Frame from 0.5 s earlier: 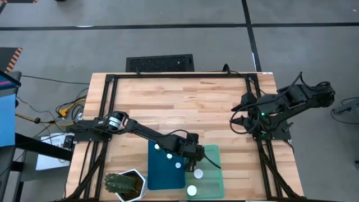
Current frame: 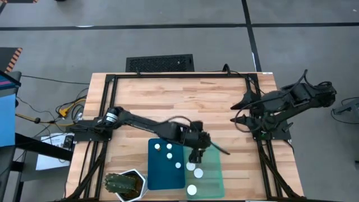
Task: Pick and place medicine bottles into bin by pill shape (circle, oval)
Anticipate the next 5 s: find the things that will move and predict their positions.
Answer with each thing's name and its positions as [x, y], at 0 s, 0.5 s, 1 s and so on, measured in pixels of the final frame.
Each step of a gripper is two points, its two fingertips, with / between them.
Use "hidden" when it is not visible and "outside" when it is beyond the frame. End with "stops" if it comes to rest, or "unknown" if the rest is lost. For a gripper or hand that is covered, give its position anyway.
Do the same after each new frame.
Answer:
robot's left gripper: [205, 140]/[204, 151] [183, 98]/[185, 111] [132, 94]/[136, 104] [130, 105]/[132, 111] [134, 111]/[136, 116] [133, 109]/[136, 115] [135, 112]/[137, 120] [137, 134]/[133, 144] [134, 142]/[127, 152] [136, 139]/[130, 149] [136, 139]/[130, 149]
robot's right gripper: [231, 121]/[232, 110] [258, 99]/[256, 87] [251, 109]/[248, 99] [239, 117]/[238, 107] [228, 123]/[227, 114] [226, 125]/[225, 115] stops

